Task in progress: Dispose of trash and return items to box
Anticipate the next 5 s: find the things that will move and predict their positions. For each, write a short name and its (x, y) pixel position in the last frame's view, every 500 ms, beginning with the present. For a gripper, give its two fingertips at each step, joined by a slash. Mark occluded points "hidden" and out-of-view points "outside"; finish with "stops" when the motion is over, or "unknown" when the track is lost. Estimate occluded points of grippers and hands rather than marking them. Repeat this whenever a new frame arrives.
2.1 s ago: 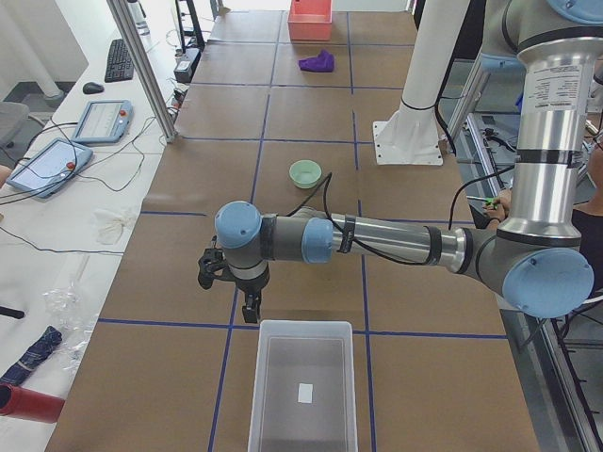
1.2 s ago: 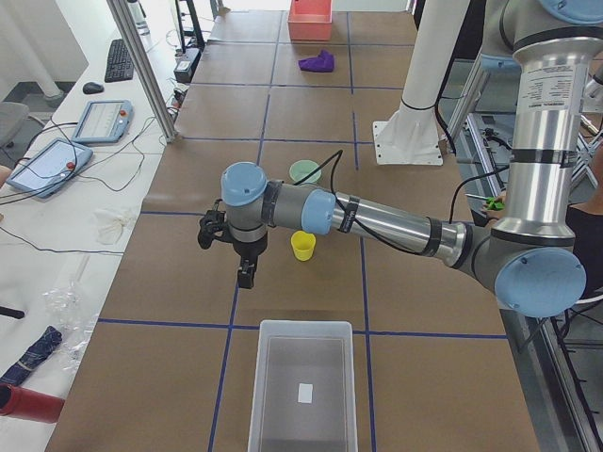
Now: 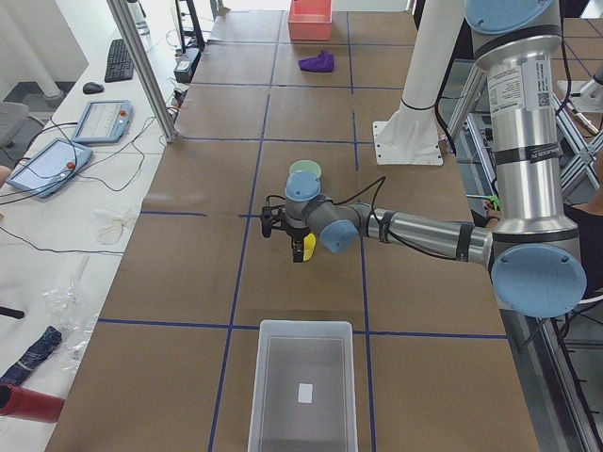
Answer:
yellow cup: (303, 246) (303, 246) (303, 246) (297, 242) (290, 238) (282, 233) (265, 232) (251, 232) (248, 235) (244, 244) (239, 275)
robot's left gripper: (296, 259)/(295, 234) (301, 263)/(300, 239) (304, 261)/(303, 246) (303, 255)/(303, 254) (297, 244)/(297, 243) (280, 242)/(280, 241) (255, 242)/(255, 241) (248, 241)/(248, 240) (245, 243)/(245, 242) (240, 252)/(241, 251) (231, 287)/(231, 286)
robot's right gripper: (297, 3)/outside (297, 3)/outside (297, 3)/outside (297, 5)/outside (295, 7)/(295, 0) (297, 24)/(296, 18) (306, 37)/(308, 32) (319, 48)/(322, 42) (324, 63)/(328, 55) (324, 66)/(328, 59) (326, 65)/(326, 64)

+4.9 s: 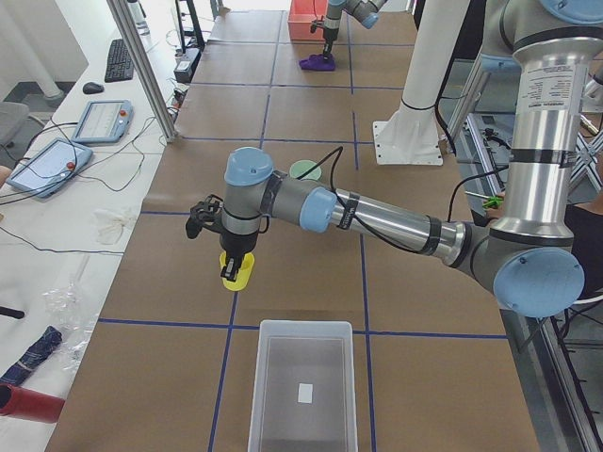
yellow cup: (236, 270) (257, 305) (277, 340) (291, 357) (298, 359) (303, 361) stops
purple cloth: (317, 62) (314, 53) (310, 45) (306, 33) (300, 19) (297, 9) (301, 6) (305, 4) (308, 4) (310, 11) (313, 17)
robot's left gripper: (232, 281)/(232, 280) (231, 317)/(232, 316) (267, 356)/(267, 355) (295, 372)/(296, 371) (303, 376)/(304, 375) (299, 372)/(301, 366) (276, 364)/(289, 337) (250, 320)/(264, 289) (246, 272)/(254, 244) (257, 245)/(262, 218) (276, 211)/(277, 187)
robot's right gripper: (326, 65)/(327, 64) (326, 61)/(326, 60) (318, 40)/(319, 40) (302, 11)/(302, 10) outside outside outside outside outside outside outside

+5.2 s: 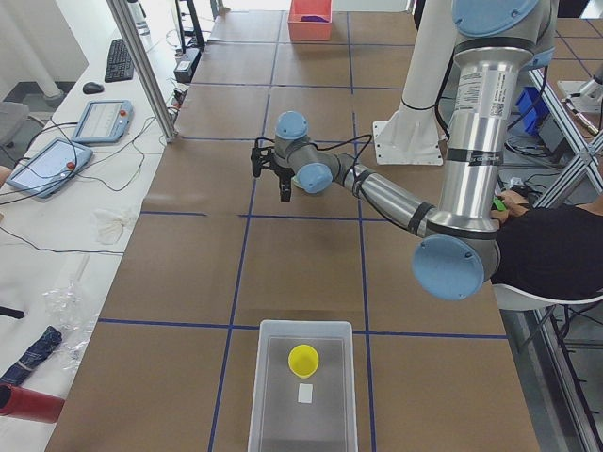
light green bowl: (305, 174) (305, 174) (305, 174) (305, 174) (305, 174) (304, 174) (288, 177) (272, 179) (257, 197) (248, 251) (260, 322)
robot's left gripper: (282, 201)/(282, 178) (297, 191)/(294, 170) (307, 190)/(303, 171) (310, 195)/(306, 177) (310, 197)/(307, 184) (308, 188)/(308, 188) (301, 177)/(300, 176) (278, 180)/(278, 180) (256, 211)/(256, 210) (238, 268)/(239, 267) (239, 347)/(239, 346)
robot's right gripper: outside (300, 11)/(301, 4) (298, 17)/(298, 9) (298, 16)/(297, 9) (298, 14)/(297, 8) stops

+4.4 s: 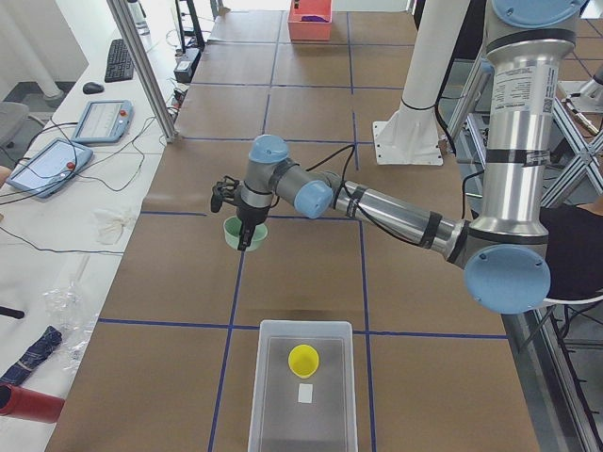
light green bowl: (245, 234) (257, 305) (270, 374) (293, 405) (298, 417) (296, 422) stops
robot's left gripper: (241, 252)/(241, 251) (236, 329)/(236, 328) (263, 398)/(264, 397) (290, 423)/(290, 421) (280, 425)/(288, 400) (260, 374)/(271, 338) (264, 335)/(274, 302) (260, 320)/(269, 288) (258, 319)/(268, 287) (258, 322)/(269, 289) (256, 328)/(266, 293)

